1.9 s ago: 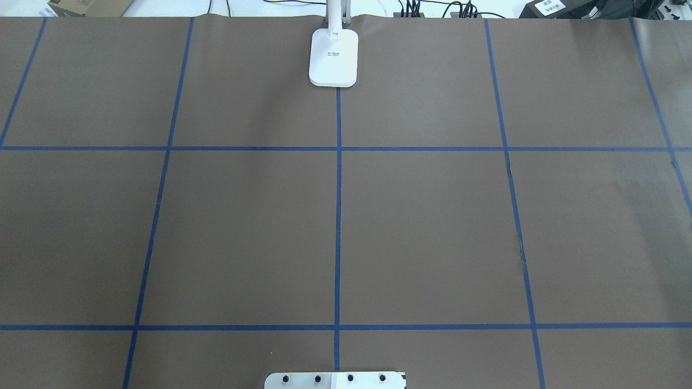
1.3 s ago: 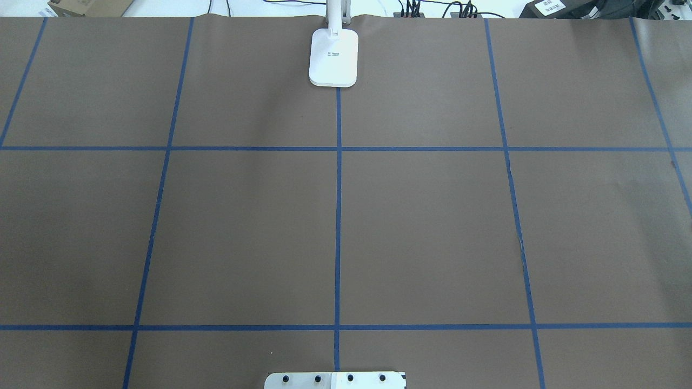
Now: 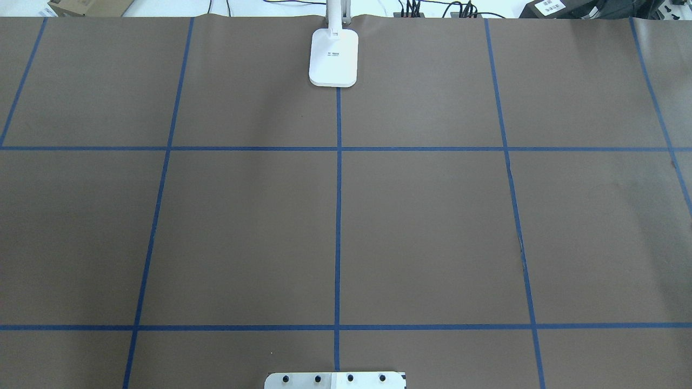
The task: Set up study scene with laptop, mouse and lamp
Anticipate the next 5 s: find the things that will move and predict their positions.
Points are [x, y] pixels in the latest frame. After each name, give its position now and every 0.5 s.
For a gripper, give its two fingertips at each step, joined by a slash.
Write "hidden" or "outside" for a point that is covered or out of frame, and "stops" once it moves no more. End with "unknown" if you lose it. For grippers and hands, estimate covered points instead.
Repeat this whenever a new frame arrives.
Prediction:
grey open laptop: hidden hidden hidden [13, 135] [92, 131] [192, 130] [251, 141] [269, 140] [281, 145] [287, 143] [292, 142]
robot's left gripper: outside outside outside outside [19, 38]/[19, 35] [146, 67]/[147, 65] [217, 80]/[217, 77] [243, 75]/[243, 73] [265, 86]/[265, 83] [274, 84]/[274, 82] [281, 86]/[281, 83]

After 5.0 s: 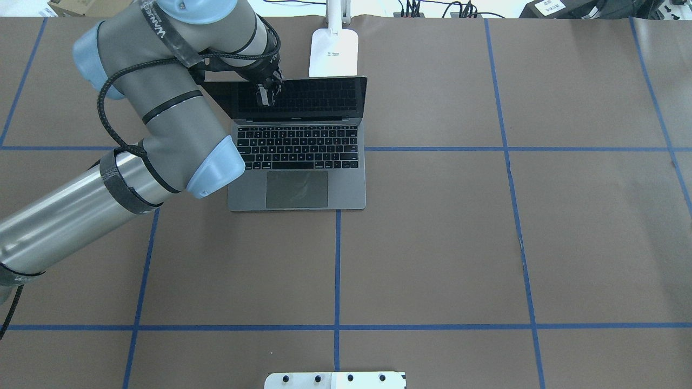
robot's left gripper: [281, 86]/[281, 83] [284, 85]/[284, 83] [283, 86]/[283, 84] [278, 99]/[277, 69] [281, 101]/[280, 53] [219, 136]/[236, 86] [117, 164]/[156, 129] outside outside outside outside

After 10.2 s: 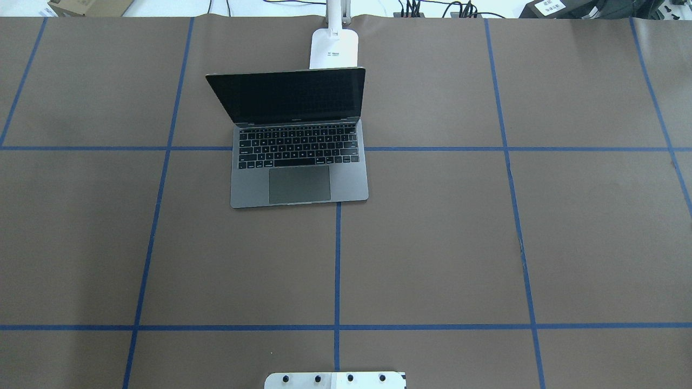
black mouse pad: hidden hidden hidden hidden hidden hidden [688, 188] [663, 129] [586, 102] [513, 110] [482, 131]
robot's right gripper: outside outside outside outside outside outside outside outside [629, 79]/[630, 79] [542, 88]/[543, 88] [491, 111]/[492, 111]

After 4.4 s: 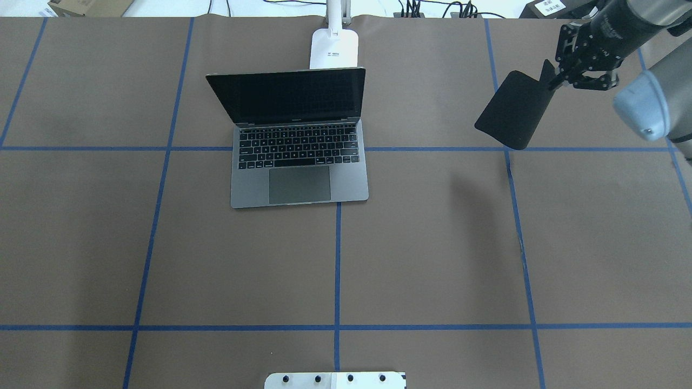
black mouse pad: [517, 108] [486, 129] [456, 149] [439, 171] [426, 186] [425, 184] stops
robot's right gripper: [552, 86]/[552, 86] [494, 108]/[494, 108] [483, 138]/[483, 138] [451, 170]/[451, 171] [440, 151]/[440, 151] [426, 136]/[426, 136] [415, 141]/[415, 141] [409, 131]/[417, 152] [415, 117]/[440, 147] [453, 114]/[491, 127] [535, 107]/[575, 109]

